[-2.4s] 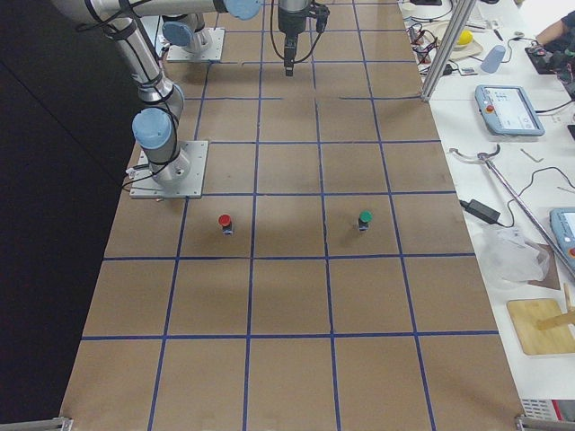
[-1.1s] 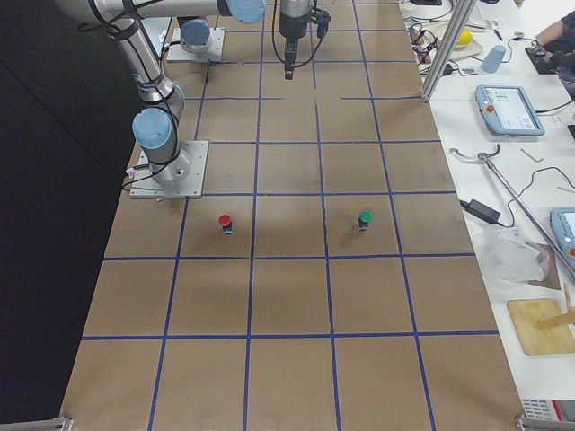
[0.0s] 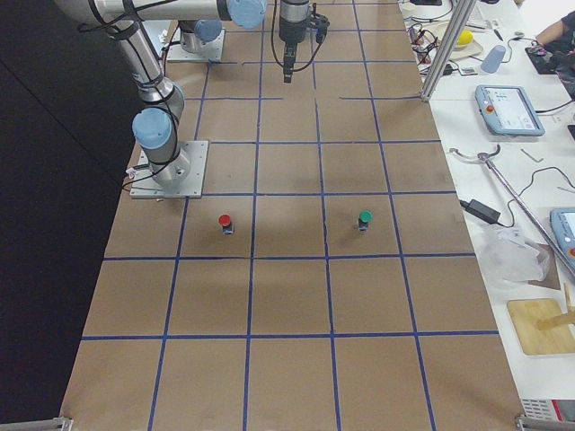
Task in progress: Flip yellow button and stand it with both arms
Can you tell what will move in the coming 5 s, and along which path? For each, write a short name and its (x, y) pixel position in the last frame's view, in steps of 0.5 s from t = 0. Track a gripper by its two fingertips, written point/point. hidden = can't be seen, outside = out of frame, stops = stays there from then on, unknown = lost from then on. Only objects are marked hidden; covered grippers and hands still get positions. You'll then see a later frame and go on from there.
robot's left gripper: (298, 3)/(288, 11) (295, 5)/(287, 12) (294, 4)/(287, 9) (293, 7)/(289, 10) (291, 18)/(289, 20) (290, 37)/(289, 36) (290, 47)/(291, 42) (288, 41)/(288, 32) (289, 39)/(289, 28) (296, 44)/(295, 33) (295, 40)/(293, 28)
robot's right gripper: (290, 65)/(287, 82) (290, 65)/(287, 82) (290, 65)/(287, 82) (290, 65)/(287, 82) (292, 64)/(288, 82) (301, 51)/(291, 72) (310, 34)/(294, 56) (312, 34)/(295, 55) (314, 31)/(295, 51) (308, 30)/(289, 49) (309, 30)/(288, 48)

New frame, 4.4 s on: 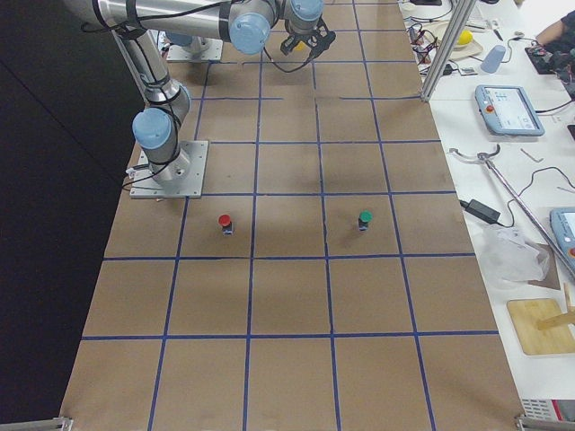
yellow push button: (300, 46) hidden hidden hidden hidden hidden hidden hidden (288, 110) (289, 143) (291, 176)
robot's left gripper: (296, 44)/(295, 33) (295, 40)/(294, 28) (294, 40)/(293, 28) (294, 40)/(293, 29) (295, 40)/(293, 28) (296, 43)/(294, 21) (312, 41)/(311, 17) (329, 26)/(332, 8) (321, 23)/(329, 15) (309, 8)/(315, 11) outside/(302, 1)
robot's right gripper: (309, 30)/(290, 49) (309, 29)/(288, 47) (307, 34)/(288, 50) (303, 36)/(289, 47) (301, 36)/(292, 44) (302, 35)/(293, 42) (306, 44)/(297, 52) (301, 73)/(297, 83) (295, 104)/(297, 114) (294, 139)/(300, 148) (292, 170)/(300, 178)

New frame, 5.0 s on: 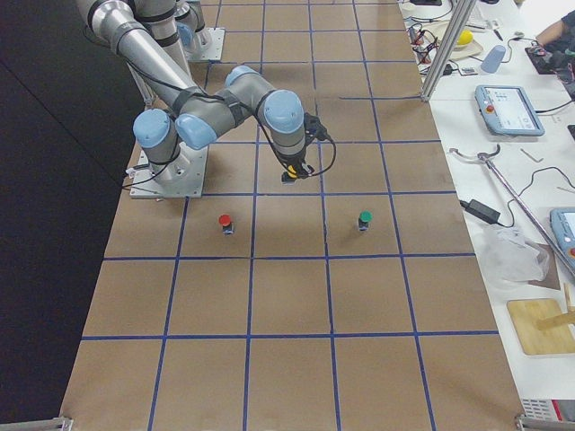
yellow push button: (290, 174) (297, 199) (302, 216) (301, 217) (298, 218) stops
robot's right gripper: (291, 167)/(300, 175) (294, 200)/(305, 205) (299, 210)/(310, 211) (299, 211)/(311, 211) (297, 213)/(308, 213) (293, 215)/(306, 215) (288, 213)/(313, 214) (291, 187)/(317, 197) (298, 146)/(320, 162) (300, 111)/(315, 131) (288, 87)/(295, 109)

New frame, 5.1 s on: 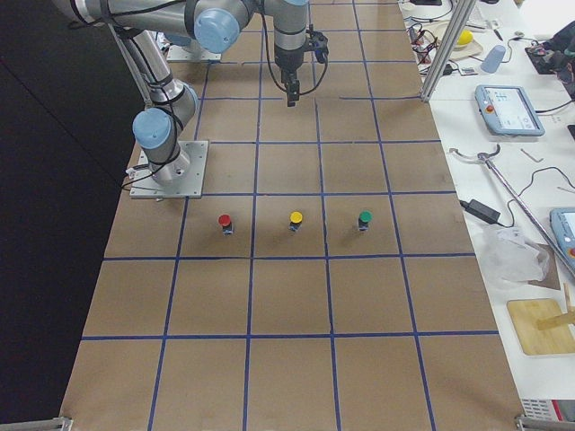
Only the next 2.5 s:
robot's right gripper: (285, 83)/(290, 105) (272, 63)/(274, 83) (276, 58)/(277, 76) (282, 57)/(281, 76) stops

